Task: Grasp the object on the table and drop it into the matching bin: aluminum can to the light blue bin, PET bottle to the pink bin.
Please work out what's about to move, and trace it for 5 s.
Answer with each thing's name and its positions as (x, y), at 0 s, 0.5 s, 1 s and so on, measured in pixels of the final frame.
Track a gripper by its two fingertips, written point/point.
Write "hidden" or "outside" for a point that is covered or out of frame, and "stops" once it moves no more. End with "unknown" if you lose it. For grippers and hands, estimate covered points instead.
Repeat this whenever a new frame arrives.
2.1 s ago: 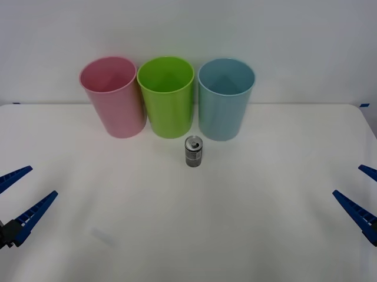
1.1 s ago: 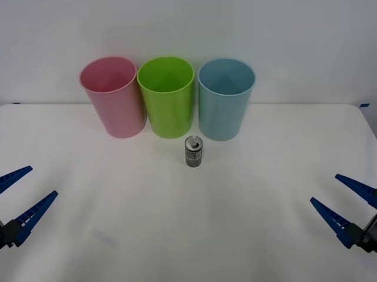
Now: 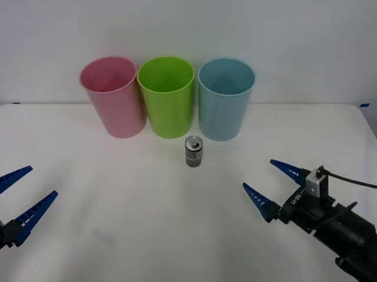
aluminum can: (194, 151) (194, 151) (194, 151) (194, 151) (194, 151) (194, 151) (194, 151) (195, 150) (197, 150) (212, 148) (232, 142)
robot's right gripper: (246, 183)/(271, 162) (228, 179)/(253, 158) (211, 174)/(235, 153) (199, 169)/(223, 150) (188, 163)/(211, 145) (178, 157)/(202, 140) (178, 156)/(202, 140) (186, 150)/(195, 145) (189, 147)/(191, 146) (203, 145)/(204, 144) (221, 137)/(222, 136)

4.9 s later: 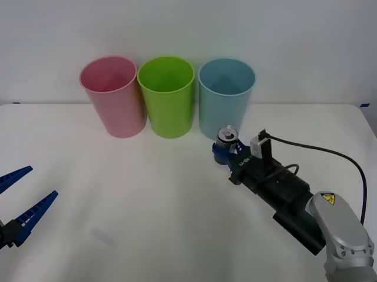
aluminum can: (226, 145) (245, 128) (258, 99) (265, 73) (258, 53) (242, 44) (230, 44) (228, 45) hidden hidden hidden
robot's right gripper: (217, 140)/(218, 139) (237, 126)/(238, 125) (249, 100)/(251, 99) (256, 62)/(258, 62) (251, 43)/(252, 43) (235, 37)/(237, 37) (222, 39)/(224, 39) (217, 39)/(227, 38) (207, 41)/(239, 35) (208, 43)/(241, 36) (216, 56)/(249, 45)

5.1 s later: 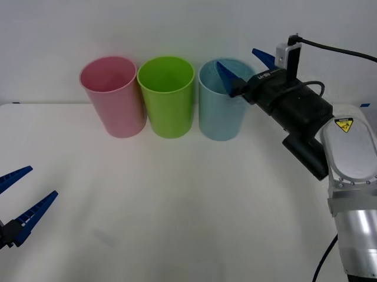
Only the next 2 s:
robot's right gripper: (219, 61)/(252, 49) (233, 90)/(265, 74) (245, 129)/(276, 108) (265, 165)/(293, 139) (291, 193)/(317, 166)

